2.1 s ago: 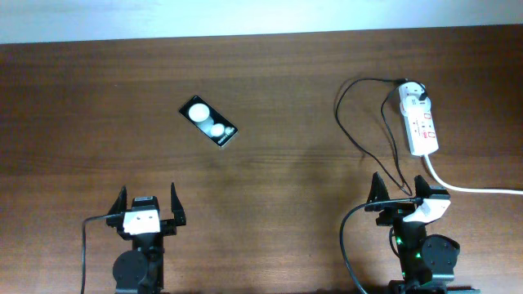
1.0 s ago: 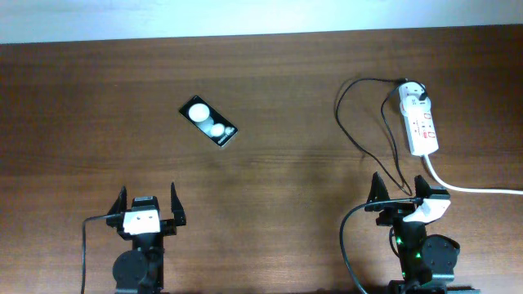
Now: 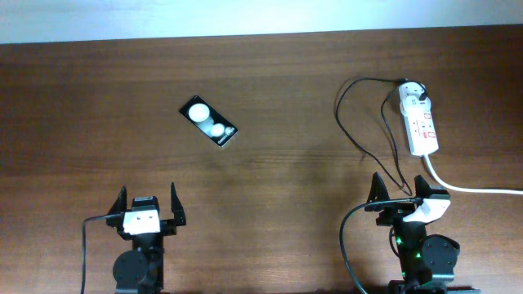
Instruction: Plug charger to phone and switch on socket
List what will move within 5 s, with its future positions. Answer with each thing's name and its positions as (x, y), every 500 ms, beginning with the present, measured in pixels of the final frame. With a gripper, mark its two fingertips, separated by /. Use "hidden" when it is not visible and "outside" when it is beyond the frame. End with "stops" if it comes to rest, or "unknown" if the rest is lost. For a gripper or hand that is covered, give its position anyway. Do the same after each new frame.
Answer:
robot's left gripper: (126, 188)/(171, 184) (126, 188)/(171, 184) (126, 188)/(171, 184) (141, 184)/(186, 187) (139, 167)/(186, 171) (164, 161)/(203, 148) (169, 119)/(202, 95) (190, 123)/(217, 102) (195, 131)/(220, 109) (196, 131)/(218, 112) (194, 133)/(225, 119)

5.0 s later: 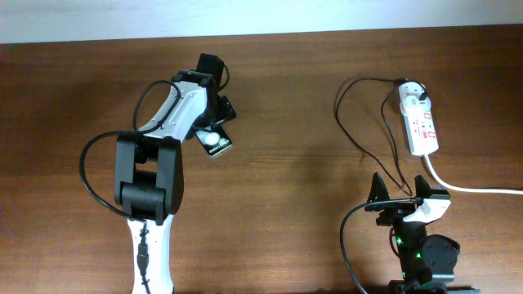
black smartphone: (206, 128) (206, 128) (199, 128) (192, 127) (185, 127) (170, 180) (205, 184) (213, 170) (224, 164) (232, 159) (236, 159)
robot's left gripper: (194, 133)/(225, 119) (195, 136)/(225, 122) (195, 136)/(224, 119) (196, 136)/(217, 124) (170, 128)/(198, 112) (157, 179)/(188, 161) (193, 184)/(217, 166) (200, 174)/(222, 154) (218, 166)/(237, 145) (226, 166)/(243, 143) (232, 166)/(249, 144)
robot's right gripper: (378, 175)/(417, 178) (378, 175)/(417, 178) (378, 175)/(417, 178) (378, 175)/(417, 178) (378, 175)/(417, 178) (378, 175)/(417, 178) (331, 212)/(336, 207) (333, 185)/(342, 186) (243, 178)/(272, 177) (236, 161)/(252, 163) (243, 161)/(246, 162)

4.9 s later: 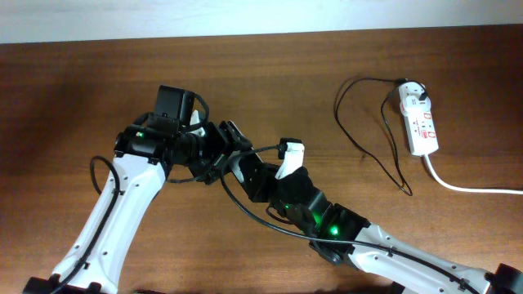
black smartphone: (235, 159) (239, 158) (250, 149) (245, 157) (238, 164) (235, 164) (233, 158) (230, 164) (224, 187) (209, 199) (203, 196)
robot's left gripper: (232, 166)/(249, 144) (226, 169)/(249, 137) (160, 208)/(183, 183) (204, 179)/(202, 148) (233, 167)/(232, 145) (231, 161)/(230, 150) (232, 159)/(231, 151) (231, 156)/(231, 155) (223, 169)/(223, 168) (208, 193)/(208, 193) (203, 193)/(203, 193)
robot's right gripper: (241, 161)/(247, 162) (245, 162)/(245, 162) (260, 149)/(260, 149) (256, 156)/(256, 156) (243, 166)/(244, 166) (241, 165)/(241, 165) (242, 160)/(242, 160) (237, 164)/(237, 165) (282, 194)/(301, 227) (339, 96)/(366, 119) (347, 86)/(361, 99)

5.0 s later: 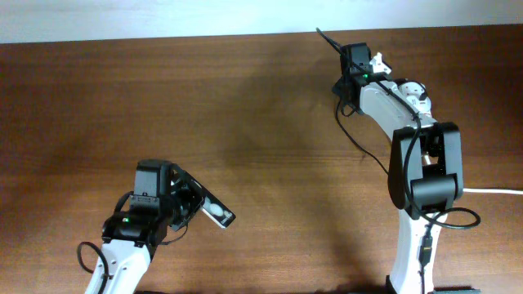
black smartphone: (203, 196) (203, 196) (203, 196) (201, 195) (207, 198) (236, 155) (249, 141) (248, 144) stops
black charger cable: (378, 131) (378, 131) (372, 157) (369, 152) (372, 155) (364, 184) (360, 196) stops
robot's left gripper: (203, 193)/(203, 193) (201, 193)/(201, 193) (200, 193)/(201, 192) (199, 193)/(200, 192) (205, 194)/(205, 193) (250, 126)/(250, 126) (254, 135)/(254, 134) (255, 137)/(255, 137) (252, 139)/(252, 138) (251, 140)/(251, 140) (254, 144)/(254, 144)
robot's right gripper: (347, 86)/(361, 99) (342, 88)/(348, 93) (292, 158)/(316, 157) (328, 115)/(349, 127) (325, 129)/(326, 129) (319, 186)/(319, 186) (284, 212)/(284, 212) (277, 212)/(277, 212) (274, 209)/(274, 209) (269, 208)/(270, 208) (260, 207)/(272, 202)

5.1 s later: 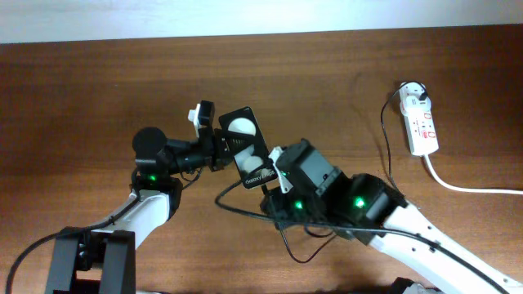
black smartphone: (248, 148) (250, 143) (255, 139) (266, 141) (274, 153) (275, 161) stops
robot's left gripper: (254, 141)/(254, 141) (258, 152)/(258, 152) (278, 108)/(278, 107) (255, 134)/(256, 134) (281, 154)/(281, 154) (277, 156)/(287, 153) (261, 154)/(290, 149) (186, 134)/(227, 129) (93, 261)/(147, 251) outside/(125, 279) outside
robot's right gripper: (262, 208)/(271, 204) (265, 215)/(281, 209) (392, 266)/(432, 235) (393, 265)/(433, 235) (393, 265)/(433, 235) (393, 265)/(433, 235) (393, 265)/(433, 235) (393, 265)/(433, 235) (393, 265)/(433, 235) (393, 265)/(433, 235) (409, 222)/(464, 207)

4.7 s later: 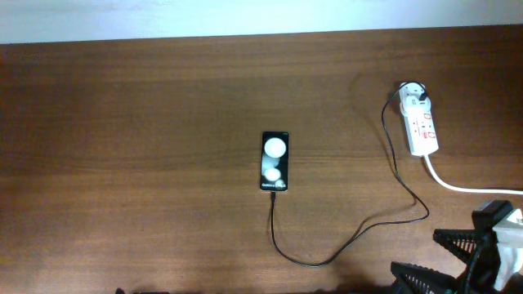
robot's left gripper: outside/(123, 286) outside outside/(96, 277) (119, 198)/(158, 184) (124, 200)/(161, 186) stops
robot's right gripper: (393, 265)/(433, 234) (388, 205)/(443, 193) (334, 180)/(387, 181) (345, 198)/(397, 198) (354, 172)/(374, 176) (456, 100)/(456, 101) (430, 114)/(430, 114) (427, 115)/(427, 115) (422, 118)/(423, 118) (443, 122)/(443, 122) (426, 115)/(426, 115)

